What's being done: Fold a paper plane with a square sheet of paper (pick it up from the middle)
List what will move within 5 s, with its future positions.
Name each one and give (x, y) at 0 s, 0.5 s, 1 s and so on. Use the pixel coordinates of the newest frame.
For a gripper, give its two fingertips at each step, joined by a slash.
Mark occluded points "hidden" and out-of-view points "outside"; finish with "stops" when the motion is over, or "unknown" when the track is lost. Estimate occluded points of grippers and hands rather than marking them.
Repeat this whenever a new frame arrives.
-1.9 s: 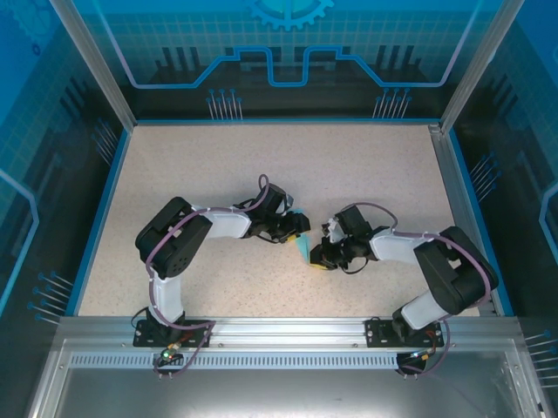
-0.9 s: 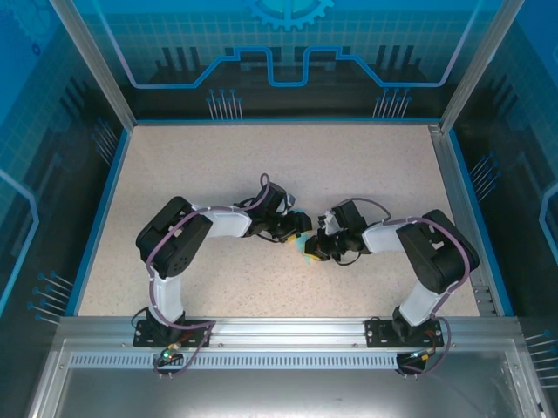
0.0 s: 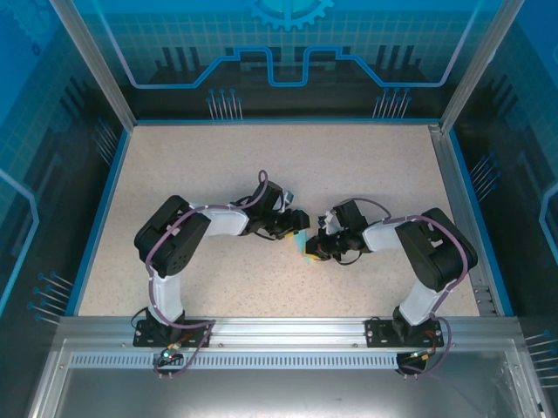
robot's left gripper: (296, 232)/(308, 226) (294, 224)/(306, 219) (291, 214)/(302, 209) (286, 205)/(298, 199) (281, 194)/(289, 190) (300, 223)/(305, 221) (299, 225)/(303, 223) (299, 225)/(303, 223) (299, 225)/(303, 223) (299, 225)/(304, 223) (299, 224)/(308, 220)
robot's right gripper: (304, 254)/(304, 254) (304, 255)/(304, 255) (305, 256)/(305, 256) (304, 255)/(304, 255) (304, 255)/(304, 255) (304, 255)/(304, 255) (299, 250)/(300, 250) (300, 252)/(301, 253) (306, 261)/(308, 262) (297, 243)/(299, 244) (298, 250)/(299, 251)

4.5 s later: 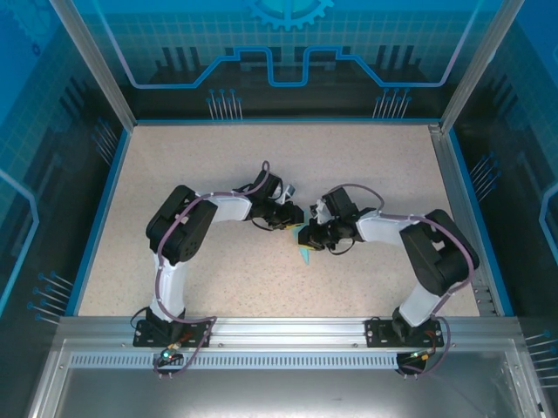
robot's left gripper: (299, 225)/(304, 223) (299, 224)/(308, 220) (299, 227)/(307, 222) (296, 223)/(304, 218) (288, 210)/(296, 205) (280, 204)/(289, 199) (296, 224)/(306, 221) (292, 232)/(306, 228) (288, 234)/(303, 232) (285, 232)/(301, 229) (285, 229)/(301, 226)
robot's right gripper: (297, 244)/(299, 244) (298, 250)/(299, 251) (298, 250)/(299, 251) (299, 252)/(299, 252) (300, 253)/(300, 253) (299, 251)/(300, 252) (306, 234)/(310, 236) (321, 237)/(327, 240) (323, 235)/(333, 240) (329, 229)/(342, 233) (306, 245)/(310, 246)

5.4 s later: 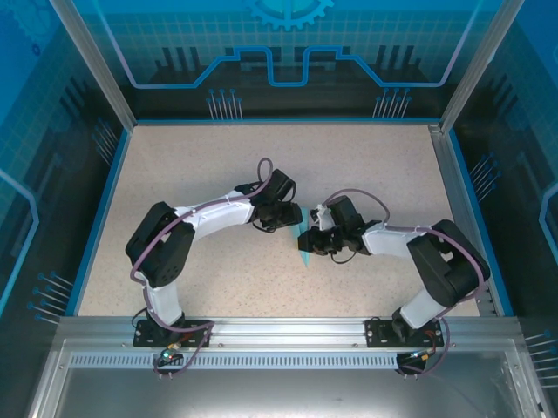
robot's left gripper: (282, 224)/(297, 220) (294, 222)/(304, 219) (294, 229)/(302, 226) (295, 227)/(303, 224) (296, 228)/(303, 225) (297, 228)/(305, 225) (297, 228)/(305, 225) (296, 228)/(305, 225) (292, 227)/(306, 222) (280, 219)/(301, 215) (279, 220)/(300, 217)
robot's right gripper: (297, 247)/(300, 248) (303, 246)/(306, 248) (303, 244)/(306, 246) (294, 246)/(298, 248) (300, 257)/(305, 259) (293, 258)/(299, 259) (295, 260)/(302, 261) (305, 254)/(314, 256) (335, 233)/(355, 237) (335, 237)/(357, 248) (331, 233)/(351, 243)

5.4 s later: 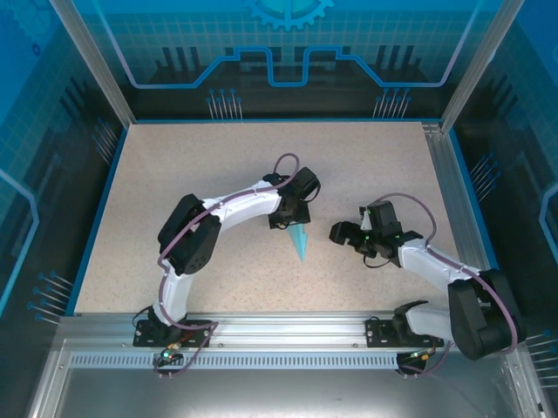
robot's left gripper: (279, 223)/(299, 220) (275, 224)/(294, 219) (278, 226)/(297, 221) (278, 225)/(298, 220) (251, 214)/(270, 205) (256, 223)/(273, 215) (257, 225)/(274, 217) (259, 225)/(275, 216) (275, 233)/(294, 225) (280, 226)/(292, 221) (275, 230)/(282, 227)
robot's right gripper: (332, 235)/(352, 243) (326, 229)/(345, 235) (330, 237)/(348, 244) (338, 241)/(354, 250) (334, 238)/(351, 247) (322, 227)/(337, 235) (337, 231)/(351, 241) (340, 233)/(354, 243) (314, 225)/(329, 231) (305, 229)/(319, 234) (296, 229)/(308, 232)

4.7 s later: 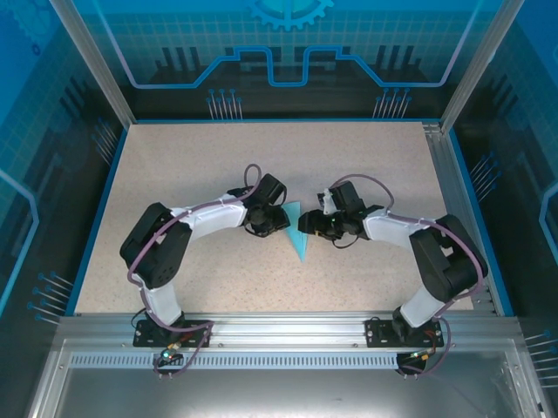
light blue folded paper: (295, 227) (294, 227) (293, 227) (292, 227) (292, 227) (298, 223) (304, 218) stops
robot's left gripper: (276, 229)/(284, 226) (274, 230)/(282, 227) (274, 232)/(281, 229) (274, 231)/(281, 228) (273, 232)/(280, 229) (272, 225)/(282, 220) (257, 223)/(270, 216) (253, 225)/(266, 218) (253, 226)/(266, 219) (252, 227)/(266, 220) (218, 211)/(239, 201)
robot's right gripper: (299, 228)/(311, 232) (297, 228)/(311, 232) (292, 233)/(304, 235) (290, 233)/(300, 233) (291, 235)/(298, 234) (297, 231)/(299, 231) (310, 213)/(312, 213) (307, 220)/(311, 220) (305, 226)/(312, 226) (302, 221)/(314, 222) (332, 189)/(359, 190)

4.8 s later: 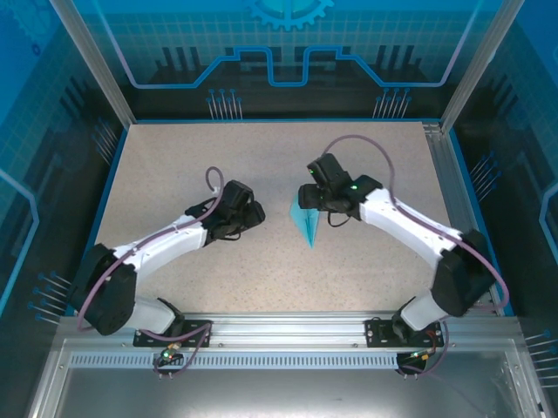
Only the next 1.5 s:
robot's left gripper: (241, 221)/(258, 214) (175, 210)/(204, 198) (165, 211)/(195, 202) (173, 202)/(203, 198)
robot's right gripper: (306, 198)/(325, 198) (368, 190)/(399, 192) (362, 199)/(391, 196) (360, 196)/(390, 192)

